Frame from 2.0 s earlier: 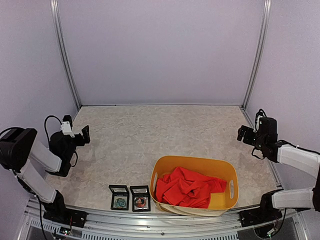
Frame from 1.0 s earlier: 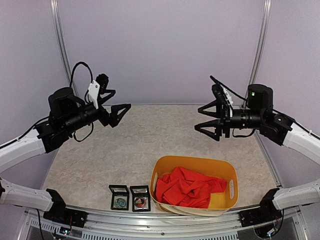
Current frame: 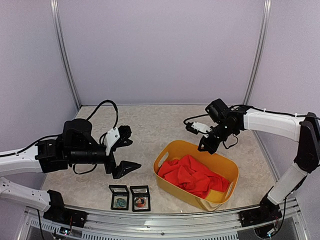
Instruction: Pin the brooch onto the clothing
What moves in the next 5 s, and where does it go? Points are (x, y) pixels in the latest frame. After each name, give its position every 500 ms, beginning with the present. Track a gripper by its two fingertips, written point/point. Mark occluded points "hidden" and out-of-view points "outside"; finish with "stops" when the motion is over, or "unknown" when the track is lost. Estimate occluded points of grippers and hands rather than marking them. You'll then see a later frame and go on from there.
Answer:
yellow plastic basket: (196, 175) (230, 128) (233, 121) stops
red T-shirt: (191, 176) (226, 125) (229, 119) stops
black case with red brooch: (141, 199) (141, 199) (141, 199) (141, 199) (141, 199) (143, 196) (150, 188) (162, 168) (175, 142) (188, 117) (188, 114)
robot's left gripper: (132, 143)/(140, 165) (133, 143)/(142, 164) (127, 145)/(137, 162) (110, 147)/(125, 154) (101, 146)/(117, 148) (101, 146)/(117, 149) (104, 149)/(118, 153) (127, 155)/(136, 171) (129, 176)/(130, 198) (123, 175)/(123, 198) (119, 175)/(119, 198)
robot's right gripper: (200, 149)/(200, 149) (244, 117)/(244, 117) (240, 107)/(251, 106) (154, 154)/(153, 133) (145, 196)/(142, 180) (143, 191)/(142, 186) (146, 186)/(146, 184) (173, 160)/(173, 159) (180, 137)/(180, 136) (195, 111)/(196, 111) (194, 111)/(195, 110)

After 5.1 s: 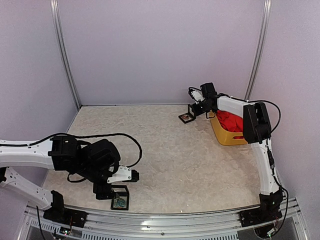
black case with teal brooch: (119, 197) (119, 197) (120, 197) (121, 196) (122, 192) (123, 168) (108, 141) (86, 133) (76, 134) stops
robot's left gripper: (118, 175)/(118, 197) (115, 175)/(115, 197) (115, 180)/(114, 196) (116, 183)/(116, 191) (117, 184)/(117, 185) (115, 156)/(116, 156) (100, 130)/(101, 131) (75, 126)/(76, 127) (69, 129)/(70, 129) (65, 128)/(72, 130) (62, 113)/(73, 115)
robot's right gripper: (193, 111)/(194, 111) (189, 114)/(191, 112) (187, 115)/(194, 110) (190, 109)/(197, 104) (192, 112)/(199, 106) (194, 108)/(201, 102) (195, 106)/(202, 100) (195, 107)/(202, 101) (195, 107)/(203, 101) (205, 103)/(214, 99) (215, 110)/(223, 108)

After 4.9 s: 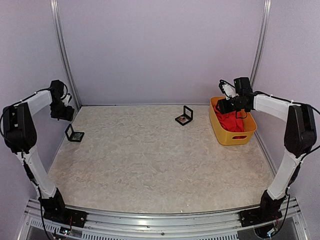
yellow plastic basket: (233, 121) (233, 120) (240, 116) (243, 113) stops
red T-shirt: (229, 119) (230, 119) (238, 115) (241, 112) (243, 106) (245, 98) (228, 72) (147, 112) (165, 167) (181, 149) (180, 151)
robot's left gripper: (61, 117)/(73, 119) (77, 110)/(89, 113) (81, 110)/(93, 113) (81, 110)/(93, 114) (84, 107)/(96, 111) (86, 100)/(98, 106) (89, 103)/(101, 109) (86, 101)/(98, 107) (106, 112)/(118, 122) (139, 170)/(147, 184) (147, 159)/(154, 168)
robot's right gripper: (216, 108)/(225, 106) (214, 120)/(219, 118) (226, 113)/(230, 113) (226, 105)/(232, 105) (234, 94)/(247, 95) (236, 112)/(237, 112) (230, 43)/(232, 42) (161, 112)/(161, 110) (179, 151)/(185, 148) (198, 140)/(210, 134) (180, 151)/(188, 147)

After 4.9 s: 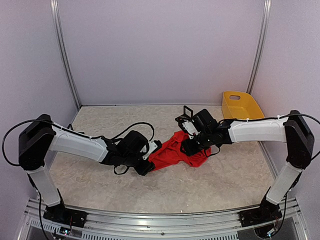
red T-shirt: (180, 151) (177, 151) (163, 122) (150, 125) (139, 105) (145, 135) (151, 152) (154, 158) (154, 158) (154, 158) (160, 158)
robot's left gripper: (146, 159)/(154, 168) (147, 160)/(147, 160) (109, 107)/(109, 107) (84, 94)/(84, 94) (87, 61)/(87, 61) (88, 120)/(103, 125) (111, 122)/(126, 128) (156, 133)/(166, 142) (167, 138)/(177, 147) (164, 144)/(170, 149) (153, 141)/(153, 141)
robot's right gripper: (181, 150)/(189, 146) (181, 149)/(181, 149) (212, 84)/(212, 84) (215, 86)/(215, 86) (185, 49)/(185, 49) (153, 164)/(153, 163) (162, 202)/(158, 179) (195, 143)/(205, 138) (192, 163)/(198, 161) (194, 162)/(194, 162) (206, 150)/(206, 150)

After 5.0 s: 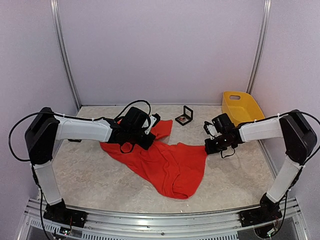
red T-shirt: (160, 157) (164, 159) (159, 161) (152, 168) (153, 170) (153, 170) (153, 170) (158, 176) (159, 177) (158, 174) (157, 171)
robot's left gripper: (152, 140)/(152, 140) (135, 156)/(135, 156) (128, 184)/(128, 184) (115, 223)/(123, 228) (118, 175)/(131, 179) (97, 145)/(109, 141) (103, 149)/(112, 145) (111, 146)/(111, 146) (111, 150)/(111, 150) (110, 152)/(110, 152) (108, 142)/(108, 142)
robot's right gripper: (206, 149)/(206, 149) (206, 136)/(206, 136) (211, 136)/(211, 136) (213, 131)/(217, 130) (185, 141)/(190, 137) (158, 190)/(159, 184) (161, 196)/(161, 196) (179, 224)/(179, 217) (157, 129)/(161, 125) (149, 142)/(154, 139) (150, 127)/(150, 127)

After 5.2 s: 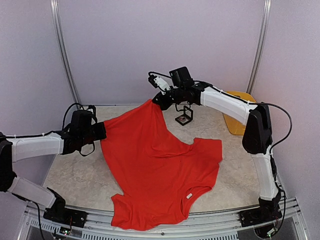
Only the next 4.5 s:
red T-shirt: (157, 170) (157, 169) (157, 169) (157, 168) (158, 165) (160, 162) (159, 164) stops
robot's left gripper: (104, 128)/(104, 128) (104, 134)/(104, 134) (99, 142)/(101, 142) (108, 121)/(113, 120) (117, 130)/(122, 129) (115, 124)/(122, 123) (109, 136)/(116, 135) (104, 148)/(111, 147) (105, 131)/(114, 131) (108, 121)/(121, 123)
robot's right gripper: (153, 103)/(153, 102) (151, 111)/(153, 109) (166, 108)/(170, 104) (205, 145)/(205, 145) (217, 142)/(217, 142) (200, 135)/(200, 135) (163, 187)/(163, 187) (169, 207)/(169, 207) (171, 149)/(173, 146) (174, 106)/(184, 101)

